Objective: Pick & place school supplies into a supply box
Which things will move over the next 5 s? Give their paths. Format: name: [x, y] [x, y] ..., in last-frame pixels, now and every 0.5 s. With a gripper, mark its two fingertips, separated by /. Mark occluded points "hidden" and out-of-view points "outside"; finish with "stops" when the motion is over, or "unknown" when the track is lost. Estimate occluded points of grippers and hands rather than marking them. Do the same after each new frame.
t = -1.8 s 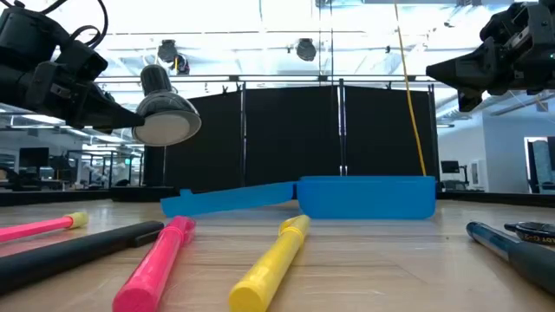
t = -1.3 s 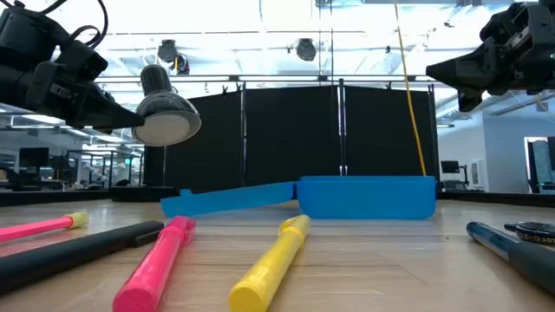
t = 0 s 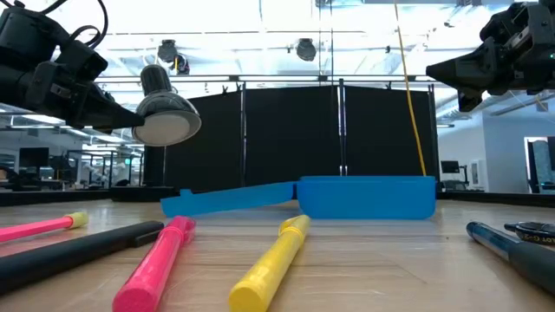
robot's left gripper: [144, 122]/[142, 120] [144, 122]/[142, 120] [144, 122]/[142, 120] [146, 115]/[144, 113] [149, 107]/[147, 105] [152, 54]/[151, 52] [155, 66]/[154, 65] [154, 60]/[154, 59] [155, 67]/[154, 66] stops
robot's right gripper: [427, 92]/[427, 92] [427, 92]/[427, 92] [427, 92]/[427, 92] [427, 92]/[427, 92] [431, 50]/[431, 50] outside [445, 12]/[447, 14] outside [538, 141]/outside outside outside

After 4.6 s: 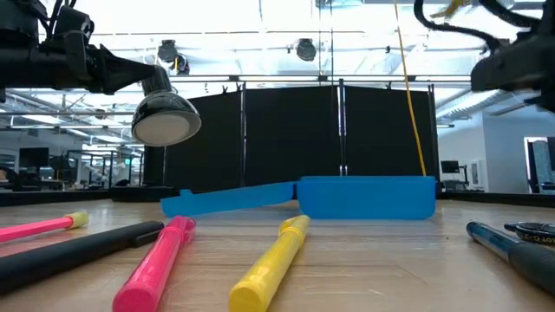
dark grey pen: hidden hidden hidden hidden [550, 214] [512, 156] [475, 99] [428, 125] [381, 151] [343, 172] hidden
robot's right gripper: outside outside outside outside outside [526, 199]/[542, 203] [399, 96]/[410, 107] [347, 107]/[357, 113] [322, 159]/[333, 164] [326, 184]/[337, 187] [336, 210]/[347, 212]

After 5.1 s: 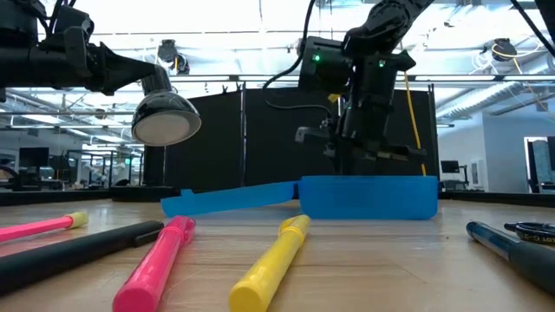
robot's left gripper: [155, 68]/[154, 67] [155, 67]/[154, 66] [155, 68]/[154, 66] [155, 68]/[154, 66] [156, 81]/[155, 80] [155, 82]/[154, 81] [155, 99]/[154, 99] [154, 103]/[153, 102] [151, 80]/[149, 77] outside [132, 1]/[132, 1]
robot's right gripper: [336, 214]/[348, 216] [332, 215]/[352, 218] [325, 197]/[353, 203] [298, 123]/[316, 137] [318, 20]/[318, 21] [367, 65]/[367, 65] [393, 87]/[393, 87] [414, 81]/[414, 81] [439, 91]/[439, 91] [437, 83]/[437, 83] [437, 77]/[437, 77]

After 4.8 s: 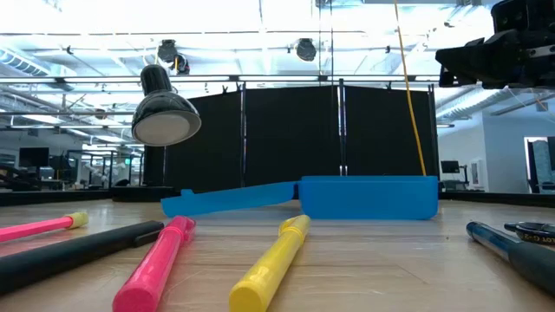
orange pencil with blue eraser: hidden hidden hidden hidden hidden hidden hidden [2, 213] [4, 185] [17, 133] [169, 55]
robot's left gripper: outside [40, 67]/[40, 67] outside outside outside/[25, 186] outside outside outside [11, 192]/[14, 191] [63, 144]/[66, 143] [257, 65]/[259, 61]

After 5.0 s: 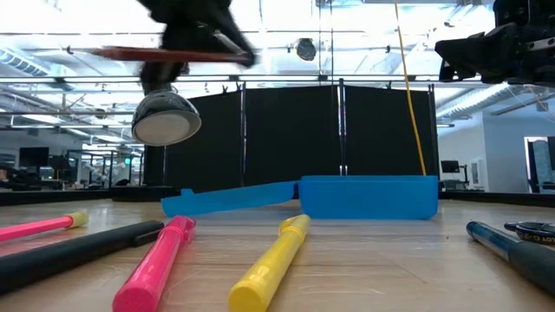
blue plastic box with hinged lid: [312, 198] [312, 198] [312, 198] [312, 198] [307, 197] [299, 196] [284, 190] [282, 196] stops
orange pencil with blue eraser: [169, 55] [278, 83] [326, 121] [328, 151] [319, 167] [310, 177] hidden hidden hidden hidden hidden
robot's left gripper: [257, 65]/[259, 61] [306, 78]/[308, 75] [336, 114]/[339, 112] [335, 146]/[338, 144] [316, 167]/[319, 165] [314, 174]/[317, 173] [321, 202]/[324, 201] [326, 192]/[333, 189] [325, 174]/[341, 168] [235, 118]/[236, 118] [215, 167]/[215, 167]
robot's right gripper: [436, 69]/[436, 69] [436, 68]/[436, 68] [436, 64]/[436, 64] [436, 64]/[436, 64] [435, 64]/[435, 64] [435, 64]/[435, 64] [436, 60]/[436, 60] [435, 61]/[435, 61] [436, 61]/[436, 61] [422, 103]/[422, 103] [413, 132]/[413, 132]

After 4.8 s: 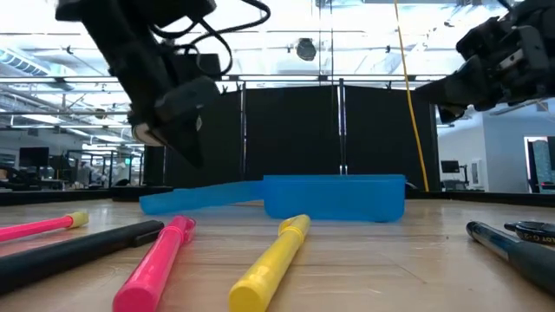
robot's left gripper: [206, 168]/[206, 168] [244, 157]/[244, 157] [348, 158]/[348, 158] [378, 176]/[378, 176] [380, 186]/[380, 186] [377, 184]/[378, 184] [308, 27]/[308, 27] [229, 50]/[228, 50] [160, 50]/[160, 50] [155, 79]/[155, 79] [162, 78]/[162, 78]
robot's right gripper: [416, 116]/[416, 116] [413, 163]/[413, 163] [404, 153]/[404, 153] [403, 150]/[403, 150] [403, 150]/[403, 150] [404, 154]/[404, 154] [409, 139]/[409, 139] [409, 107]/[409, 107] [405, 74]/[405, 74] [381, 24]/[381, 24] outside

